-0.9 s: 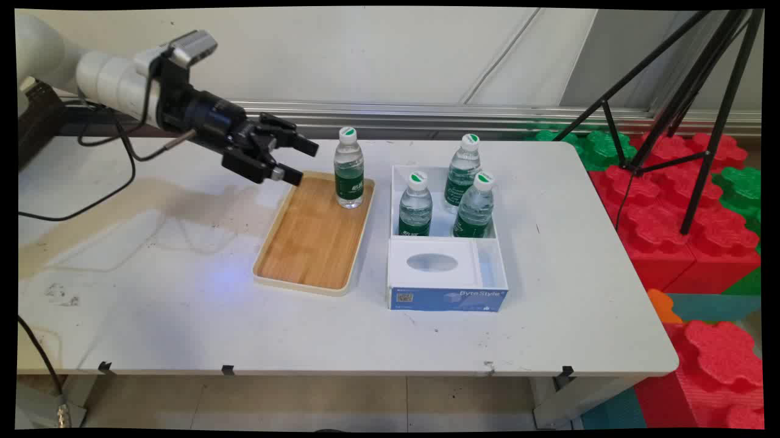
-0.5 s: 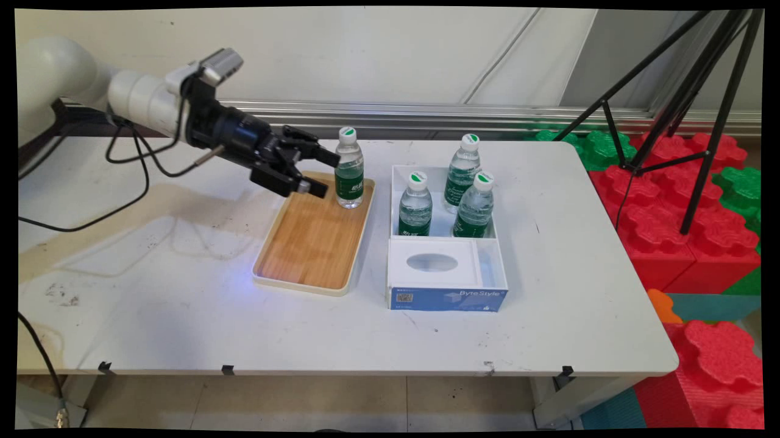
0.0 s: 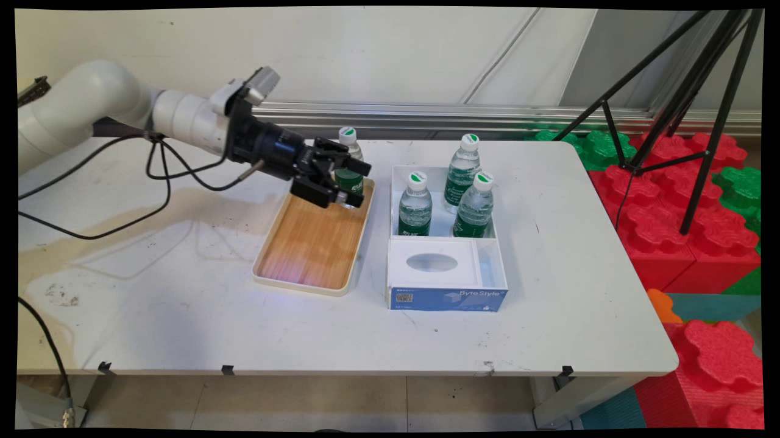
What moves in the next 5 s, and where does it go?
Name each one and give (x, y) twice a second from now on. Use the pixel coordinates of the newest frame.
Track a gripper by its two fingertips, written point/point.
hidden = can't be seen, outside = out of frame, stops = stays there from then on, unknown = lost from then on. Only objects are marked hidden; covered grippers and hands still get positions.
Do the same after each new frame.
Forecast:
water bottle with green label: (414, 212) (414, 212) (414, 212) (414, 212) (414, 212) (416, 212) (418, 211) (408, 208) (411, 184) (400, 161) (362, 168)
black robot gripper: (361, 202)/(369, 170) (383, 204)/(387, 172) (395, 209)/(397, 178) (403, 216)/(405, 186) (414, 221)/(414, 190) (429, 226)/(427, 195) (433, 225)/(430, 198) (422, 220)/(422, 198) (425, 192)/(424, 169) (417, 168)/(414, 146) (375, 176)/(377, 153)

